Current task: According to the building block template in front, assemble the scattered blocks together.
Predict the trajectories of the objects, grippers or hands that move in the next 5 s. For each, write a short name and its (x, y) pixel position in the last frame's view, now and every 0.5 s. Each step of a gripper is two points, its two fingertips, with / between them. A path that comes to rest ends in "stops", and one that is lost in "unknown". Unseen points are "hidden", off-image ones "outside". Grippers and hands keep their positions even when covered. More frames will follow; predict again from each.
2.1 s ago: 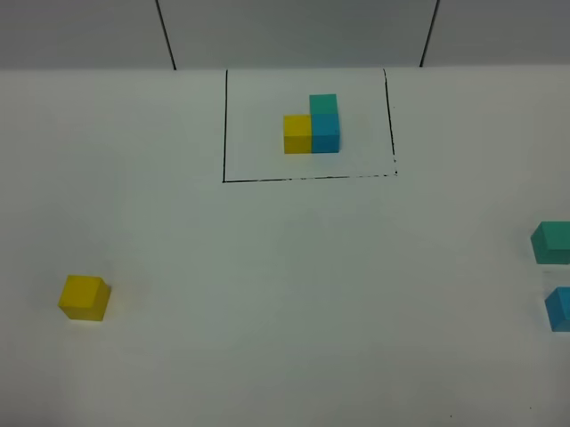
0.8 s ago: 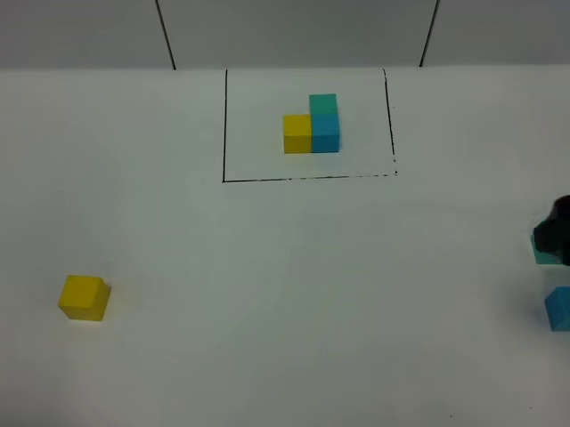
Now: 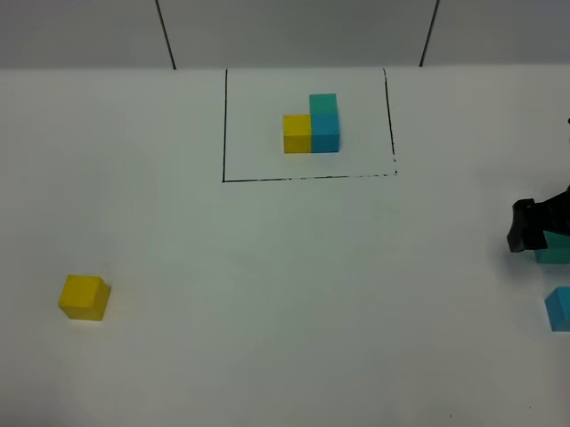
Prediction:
green cube: (554, 243) (554, 243) (555, 243) (549, 225) (459, 232) (390, 235) (379, 227) (368, 220) (359, 213) stops
right gripper: (516, 246)/(568, 242) (522, 254)/(568, 247) (531, 250)/(568, 242) (538, 239)/(564, 219) (463, 246)/(470, 223) (405, 250)/(398, 223) (392, 243)/(387, 216) (379, 236)/(376, 208) (369, 230)/(368, 202) (373, 232)/(371, 198) (395, 244)/(393, 203)

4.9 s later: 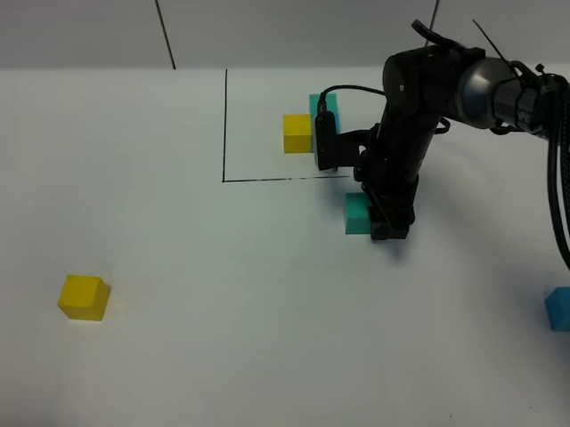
blue cube: (566, 309) (566, 309) (566, 309) (566, 309) (566, 309) (559, 308) (544, 306) (495, 293) (413, 268) (372, 257) (368, 260)
right gripper: (379, 236)/(375, 191) (446, 269)/(451, 241) (514, 303)/(527, 291) (546, 328)/(568, 324) (541, 331)/(568, 324) (541, 324)/(568, 316) (531, 323)/(562, 313) (481, 309)/(517, 302) (394, 281)/(434, 281) (352, 270)/(394, 270) (349, 273)/(389, 273)

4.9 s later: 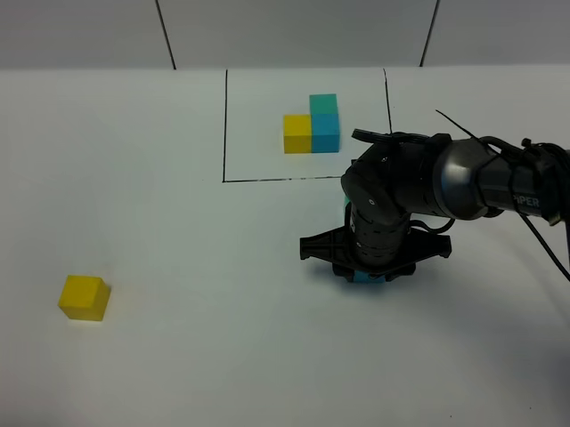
blue cube: (369, 262) (367, 255) (365, 248) (364, 246) (364, 246) (363, 246) (362, 243) stops
right gripper: (349, 275)/(390, 275) (348, 268)/(387, 268) (348, 262)/(386, 262) (349, 260)/(387, 260) (349, 260)/(386, 260) (348, 259)/(386, 259) stops

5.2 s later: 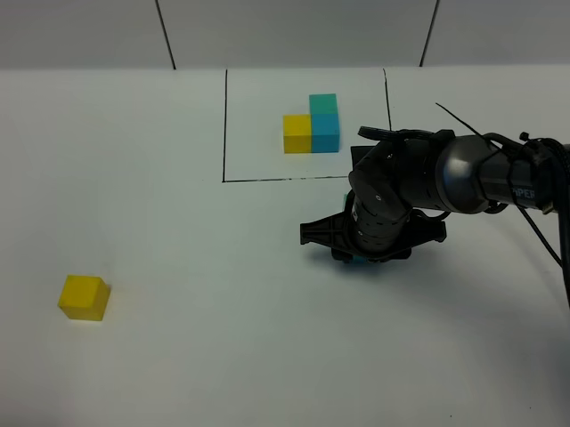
right gripper: (345, 256)/(382, 256) (345, 256)/(382, 256) (333, 259)/(390, 259) (348, 256)/(425, 244) (425, 248)/(492, 229) (528, 234)/(567, 223) outside outside outside outside outside

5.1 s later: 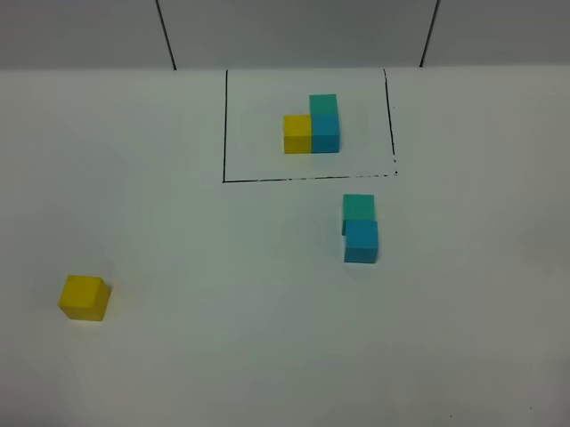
left gripper: outside outside outside outside outside (53, 334)/(0, 316) (76, 326)/(9, 309) (92, 316)/(23, 302) (104, 307)/(37, 296) (98, 309)/(48, 299) (98, 308)/(66, 299)

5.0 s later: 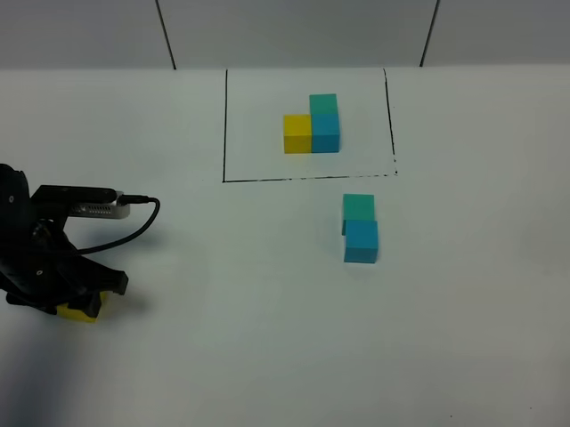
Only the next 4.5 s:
yellow cube: (83, 300) (159, 257) (235, 214) (267, 226) (291, 235) (310, 242) (312, 242) (318, 243) (325, 241) (326, 241)
left gripper: (93, 311)/(59, 302) (160, 271)/(146, 254) (228, 231)/(233, 206) (262, 242)/(268, 216) (288, 250)/(293, 225) (308, 256)/(313, 231) (310, 256)/(314, 231) (315, 257)/(319, 232) (320, 255)/(324, 230) (322, 255)/(325, 230)

